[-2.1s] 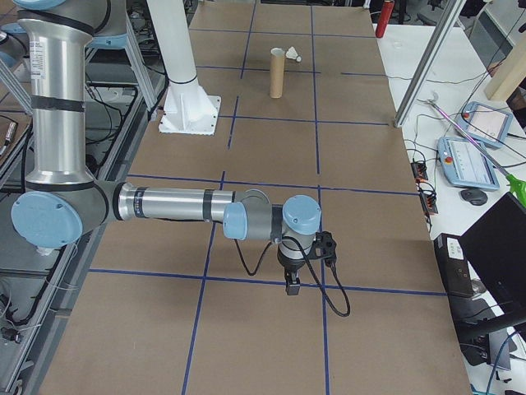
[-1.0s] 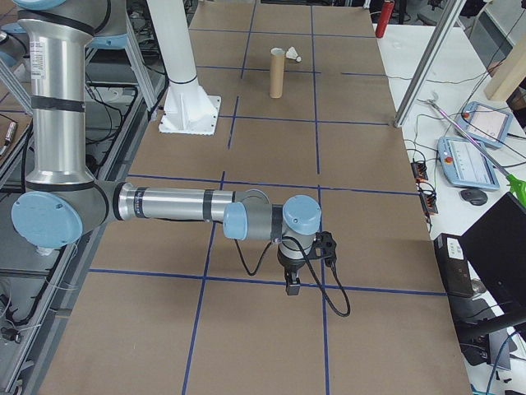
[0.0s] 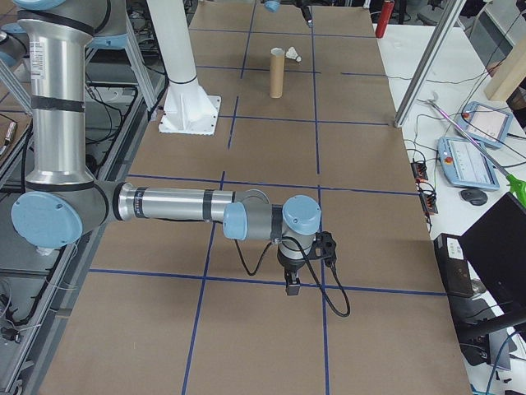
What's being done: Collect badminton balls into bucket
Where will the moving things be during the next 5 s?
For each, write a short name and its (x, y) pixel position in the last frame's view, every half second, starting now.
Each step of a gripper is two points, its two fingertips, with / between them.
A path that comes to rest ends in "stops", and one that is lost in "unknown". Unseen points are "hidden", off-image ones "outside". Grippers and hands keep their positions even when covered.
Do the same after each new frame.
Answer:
white badminton shuttlecock: (293, 54) (293, 54) (293, 54) (293, 54) (293, 54) (292, 54) (292, 46) (292, 32) (290, 27) (288, 24) (287, 21)
left gripper: (310, 26)/(312, 26) (298, 36)/(304, 34) (287, 46)/(296, 43) (289, 48)/(295, 45) (291, 49)/(294, 48) (291, 48)/(293, 48) (290, 40)/(293, 39) (291, 27)/(293, 27) (289, 22)/(292, 22) (288, 19)/(290, 19) (286, 16)/(288, 16)

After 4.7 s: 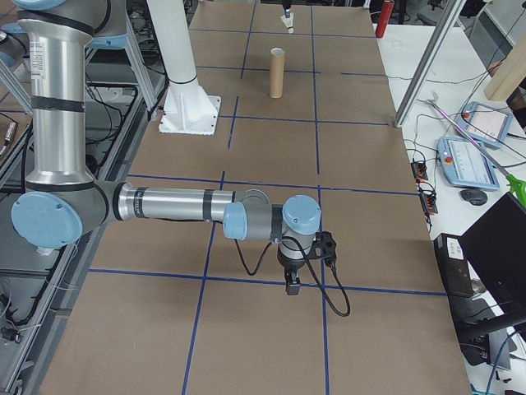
white badminton shuttlecock: (288, 22) (286, 19) (285, 20) (282, 31) (280, 39) (279, 46) (278, 53) stops
left gripper: (287, 17)/(289, 17) (285, 15)/(287, 15) (284, 18)/(286, 17) (282, 31)/(284, 29) (281, 39)/(283, 36) (281, 43)/(283, 40) (281, 45)/(284, 41) outside outside outside outside

